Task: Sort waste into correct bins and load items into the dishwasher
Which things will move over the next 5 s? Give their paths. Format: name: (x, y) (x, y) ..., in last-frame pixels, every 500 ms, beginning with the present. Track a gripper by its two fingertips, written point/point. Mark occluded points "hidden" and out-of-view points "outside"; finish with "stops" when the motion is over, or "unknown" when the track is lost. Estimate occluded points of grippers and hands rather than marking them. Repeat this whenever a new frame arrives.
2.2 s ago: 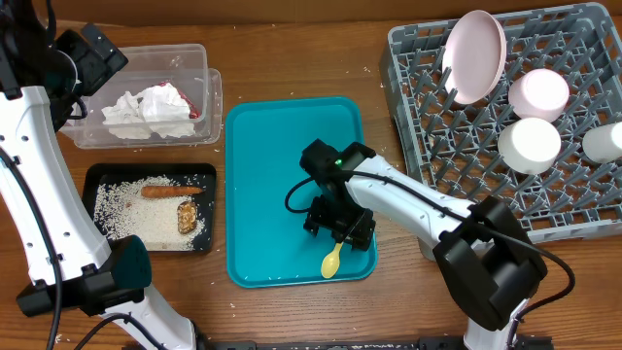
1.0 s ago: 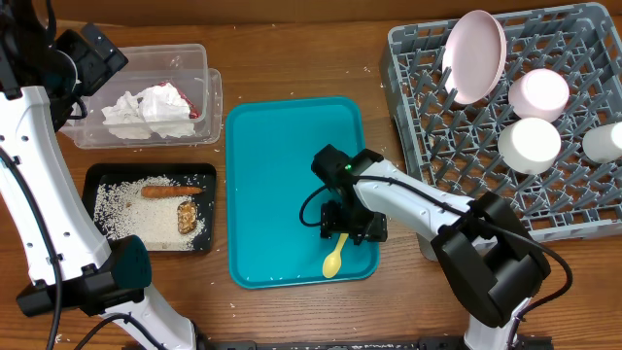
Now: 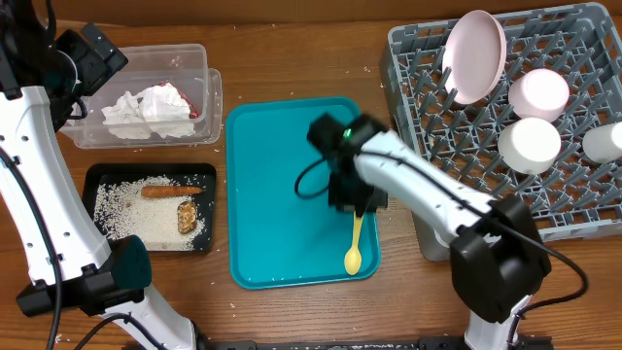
yellow plastic spoon: (356, 240) (356, 240) (356, 241) (364, 227) (405, 143) (452, 76) (432, 94) stops
robot's right gripper: (355, 208)/(363, 208) (349, 217)/(366, 217) (348, 246)/(367, 246) (361, 244)/(362, 244) (404, 136)/(405, 136) (453, 68)/(458, 68) (432, 75)/(441, 75) (430, 92)/(464, 98) (447, 143)/(504, 158) (433, 189)/(486, 206) (427, 171)/(479, 184)

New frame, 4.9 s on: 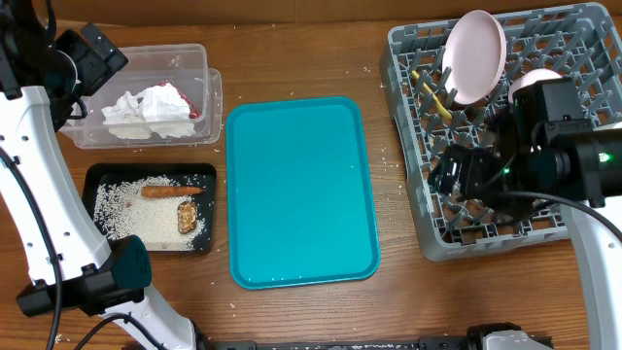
robot's left gripper: (73, 107)/(117, 63) (73, 107)/(117, 63) (73, 107)/(117, 63) (73, 107)/(117, 63) (73, 107)/(117, 62) (73, 107)/(117, 63) (73, 107)/(117, 63) (79, 104)/(124, 62) (148, 95)/(203, 80) (188, 153)/(238, 161) (189, 193)/(240, 206)
robot's right gripper: (429, 180)/(481, 195) (419, 165)/(466, 163) (427, 197)/(473, 184) (426, 209)/(472, 194) (445, 198)/(495, 193) (451, 196)/(501, 194) stops

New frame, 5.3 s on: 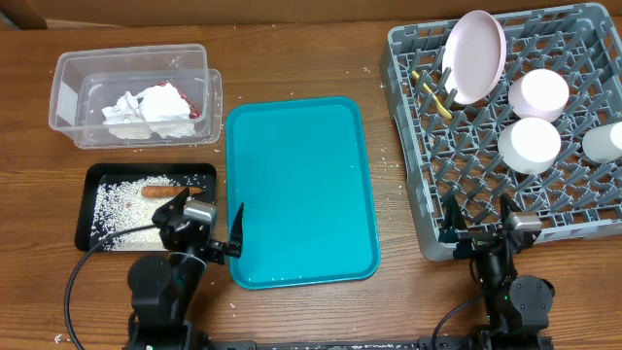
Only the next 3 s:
robot's left gripper: (189, 190)/(241, 205) (184, 200)/(236, 211) (173, 202)/(226, 209) stops

